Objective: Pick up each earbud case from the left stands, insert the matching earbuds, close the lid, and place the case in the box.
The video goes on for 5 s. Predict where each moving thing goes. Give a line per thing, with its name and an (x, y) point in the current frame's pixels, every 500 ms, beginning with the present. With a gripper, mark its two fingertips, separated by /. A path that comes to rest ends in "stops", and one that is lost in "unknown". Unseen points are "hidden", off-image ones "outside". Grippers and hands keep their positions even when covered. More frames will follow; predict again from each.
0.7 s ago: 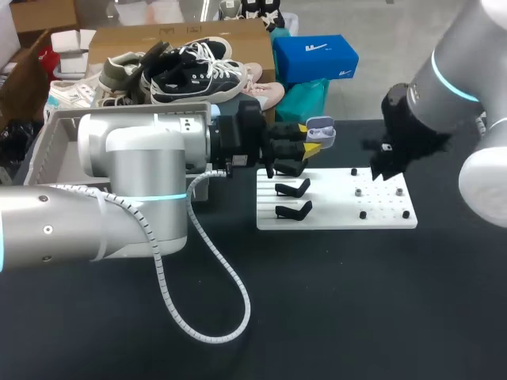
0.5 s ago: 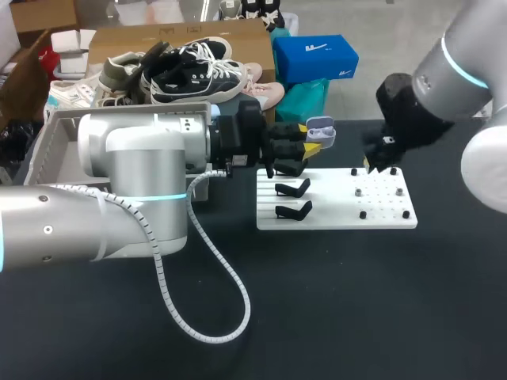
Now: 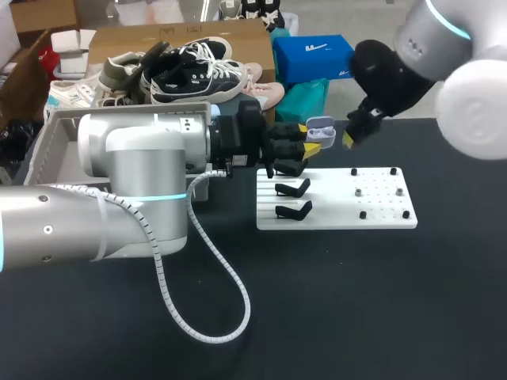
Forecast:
robot's right gripper: (350, 143)/(355, 140) (336, 131)/(340, 127) (322, 131)/(327, 128) (317, 131)/(322, 127) (315, 130)/(319, 126) (317, 127)/(321, 123) (318, 130)/(322, 126) (318, 133)/(322, 129) stops

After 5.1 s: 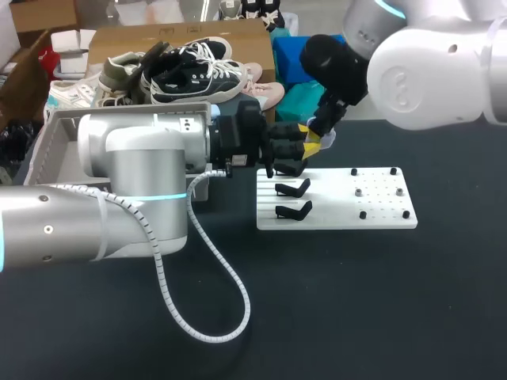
lavender earbud case: (320, 134) (321, 134) (321, 134) (321, 134) (321, 134) (321, 135) (317, 133) (269, 122) (184, 128) (147, 151) (156, 149)
robot's left gripper: (315, 135)/(318, 145) (316, 135)/(319, 146) (316, 135)/(319, 146) (316, 135)/(319, 146) (316, 135)/(319, 146) (316, 135)/(319, 146) (315, 135)/(318, 145) (262, 120)/(266, 130) (176, 128)/(182, 138) (141, 152)/(147, 160) (148, 145)/(155, 153)
robot's right gripper: (314, 138)/(323, 128) (314, 135)/(324, 125) (321, 126)/(332, 116) (325, 108)/(337, 98) (319, 111)/(331, 102) (320, 117)/(332, 109) (325, 115)/(339, 107) (342, 120)/(358, 115) (335, 128)/(350, 123) (328, 135)/(343, 130) (328, 137)/(343, 133)

